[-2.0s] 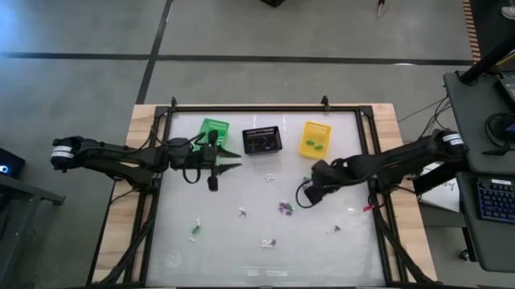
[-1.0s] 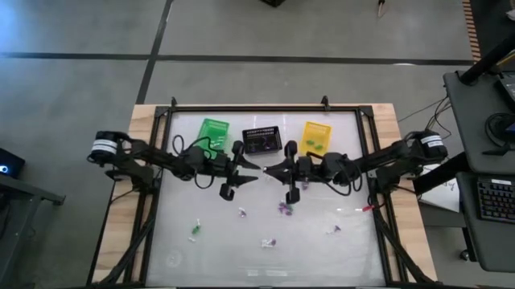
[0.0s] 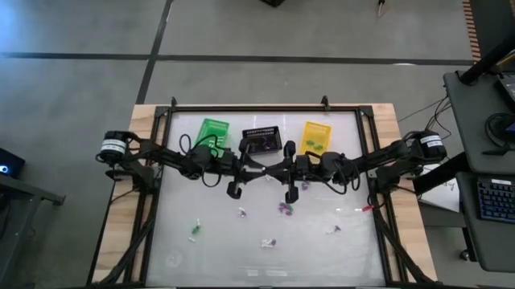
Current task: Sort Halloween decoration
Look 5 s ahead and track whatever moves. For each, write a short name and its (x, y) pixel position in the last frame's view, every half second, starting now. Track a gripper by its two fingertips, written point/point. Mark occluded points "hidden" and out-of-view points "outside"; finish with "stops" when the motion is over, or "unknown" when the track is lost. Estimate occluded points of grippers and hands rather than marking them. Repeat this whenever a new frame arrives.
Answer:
robot's left gripper: (266, 169)/(265, 173) (265, 170)/(265, 170) (263, 167)/(263, 167) (221, 134)/(221, 134) (211, 134)/(211, 135) (210, 130)/(215, 136) (228, 137)/(232, 144) (231, 146)/(234, 154) stops
robot's right gripper: (263, 169)/(263, 169) (263, 170)/(263, 168) (266, 172)/(266, 162) (269, 167)/(271, 157) (268, 168)/(271, 158) (270, 171)/(272, 162) (283, 181)/(287, 175) (302, 186)/(308, 181) (305, 193)/(311, 187) stops

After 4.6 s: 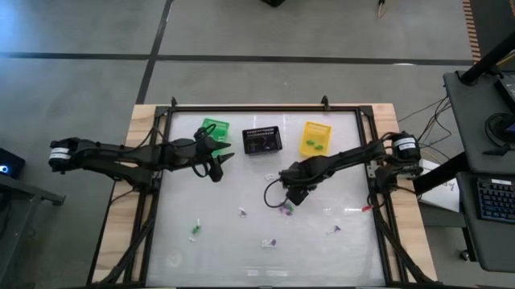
robot's left gripper: (231, 145)/(234, 153) (231, 145)/(234, 153) (230, 144)/(234, 152) (230, 144)/(234, 152) (230, 145)/(234, 152) (230, 145)/(234, 152) (231, 144)/(234, 151) (231, 144)/(234, 151) (231, 145)/(234, 152) (232, 150)/(235, 157) (241, 163)/(242, 170)
robot's right gripper: (302, 190)/(307, 184) (303, 192)/(308, 186) (305, 190)/(306, 189) (304, 190)/(304, 189) (297, 189)/(300, 186) (297, 188)/(300, 185) (297, 187)/(297, 187) (280, 176)/(280, 176) (259, 136)/(259, 136) (256, 137)/(259, 133) (260, 144)/(261, 140)

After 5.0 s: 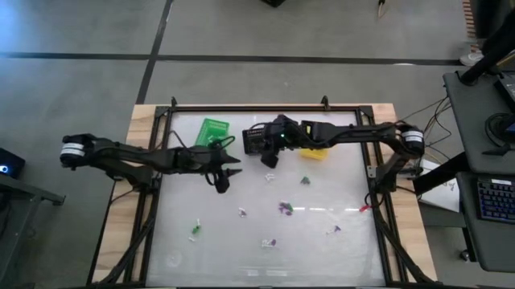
robot's left gripper: (241, 163)/(242, 170) (260, 173)/(259, 182) (269, 177)/(267, 185) (268, 173)/(267, 179) (267, 177)/(266, 181) (267, 178)/(266, 182) (266, 179)/(266, 180) (267, 178)/(267, 178) (269, 173)/(269, 173) (234, 139)/(234, 139) (217, 126)/(217, 127)
robot's right gripper: (260, 144)/(261, 140) (270, 154)/(272, 149) (282, 165)/(282, 160) (281, 171)/(281, 166) stops

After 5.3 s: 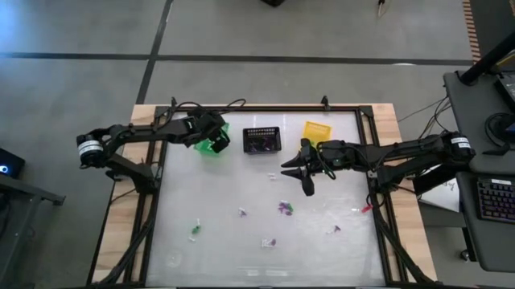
robot's left gripper: (215, 124)/(217, 127) (226, 131)/(229, 135) (248, 143)/(250, 149) stops
robot's right gripper: (281, 172)/(281, 167) (284, 172)/(285, 168) (308, 183)/(311, 181) (307, 184)/(311, 182) (305, 183)/(308, 180) (308, 183)/(311, 180) (308, 183)/(311, 180) (310, 182)/(310, 182) (312, 178)/(312, 178) (318, 141)/(319, 141) (321, 137)/(324, 135)

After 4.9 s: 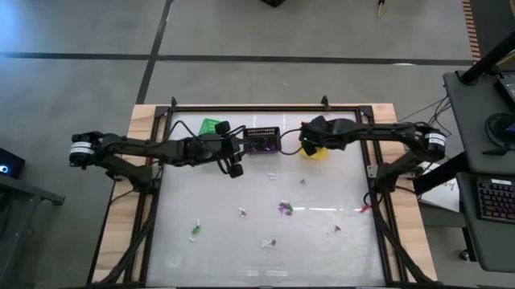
small white toy bone: (272, 178) (272, 178) (272, 178) (272, 178) (272, 178) (272, 178) (272, 178) (272, 178) (272, 180) (270, 179) (258, 167)
robot's left gripper: (250, 142)/(252, 148) (251, 144)/(252, 150) (257, 158)/(258, 163) (268, 173)/(268, 178) (269, 176)/(270, 182) (273, 177)/(274, 184) (273, 176)/(274, 183) (273, 176)/(273, 183) (272, 177)/(272, 184) (271, 180)/(271, 182) (272, 182)/(272, 182)
robot's right gripper: (322, 136)/(324, 135) (321, 135)/(324, 134) (310, 141)/(313, 140) (302, 150)/(305, 148) stops

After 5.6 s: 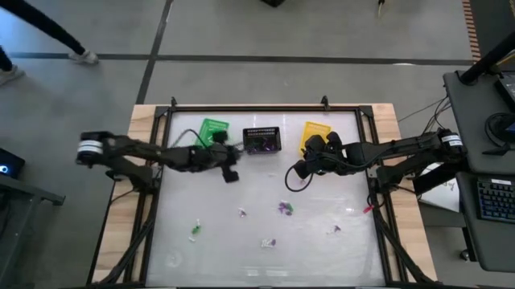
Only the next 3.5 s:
small white toy bone: (244, 153) hidden hidden hidden hidden (212, 130) stops
robot's left gripper: (242, 152)/(242, 152) (210, 129)/(210, 129) (210, 127)/(212, 130) (223, 133)/(225, 137) (232, 139)/(234, 144) (237, 146)/(239, 151) (240, 155)/(241, 160) (240, 156)/(241, 161)
robot's right gripper: (302, 150)/(304, 147) (302, 150)/(304, 148) (300, 155)/(303, 153) (296, 168)/(298, 166) (308, 217)/(310, 214) (310, 215)/(310, 211) (289, 216)/(289, 213) (289, 215)/(289, 211)

